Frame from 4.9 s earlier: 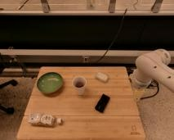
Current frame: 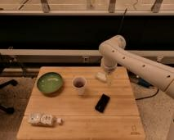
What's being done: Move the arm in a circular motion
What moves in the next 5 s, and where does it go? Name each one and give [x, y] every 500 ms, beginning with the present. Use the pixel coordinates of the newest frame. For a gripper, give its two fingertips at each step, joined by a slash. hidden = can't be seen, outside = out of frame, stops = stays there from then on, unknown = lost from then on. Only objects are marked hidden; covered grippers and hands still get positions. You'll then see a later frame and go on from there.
robot's right gripper: [109, 86]/[102, 70] [105, 85]/[97, 70] [98, 88]/[87, 73] [97, 97]/[83, 81] [104, 110]/[88, 92] [122, 111]/[106, 92] [130, 102]/[117, 85] [128, 92]/[117, 77] [117, 86]/[107, 72] [102, 87]/[92, 72] [93, 95]/[78, 80]

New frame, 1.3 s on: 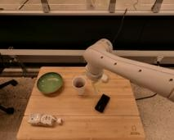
robot's right gripper: [97, 94]/[84, 78] [99, 105]/[83, 88] [116, 112]/[99, 93] [130, 107]/[115, 88] [130, 95]/[118, 79] [123, 88]/[114, 73] [107, 86]/[97, 72] [94, 91]/[81, 76] [95, 105]/[79, 88] [114, 114]/[95, 95] [131, 108]/[114, 88]

